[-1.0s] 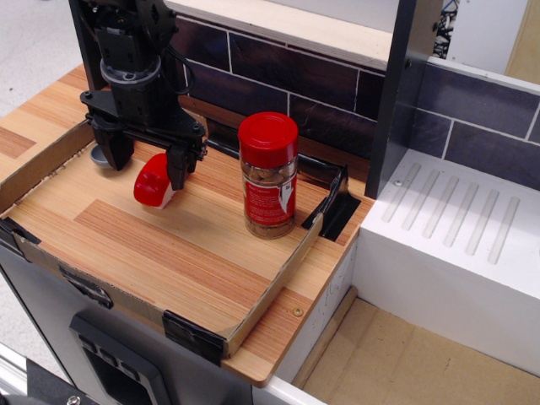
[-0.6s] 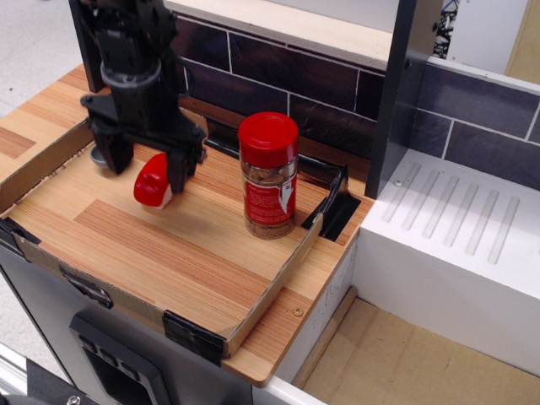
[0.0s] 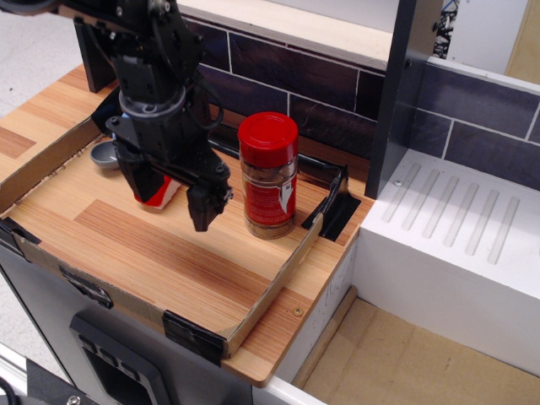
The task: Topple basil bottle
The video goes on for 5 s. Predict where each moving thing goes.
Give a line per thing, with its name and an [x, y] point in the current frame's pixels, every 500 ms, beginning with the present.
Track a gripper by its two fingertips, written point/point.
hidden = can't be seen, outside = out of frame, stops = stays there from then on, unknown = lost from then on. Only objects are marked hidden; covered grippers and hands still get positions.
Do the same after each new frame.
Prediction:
spice bottle with red cap: [269, 175] [269, 175] [271, 173] [271, 171] [273, 170] [276, 162] [273, 160] [260, 181] [247, 218] [249, 225] [252, 227]
black robot gripper: [144, 201]/[201, 230] [188, 178]/[249, 205] [216, 161]/[280, 186] [228, 148]/[293, 170] [237, 146]/[301, 165] [240, 140]/[302, 158] [236, 140]/[295, 158] [208, 176]/[271, 207] [193, 243]/[251, 271] [195, 234]/[254, 258] [199, 201]/[263, 219]

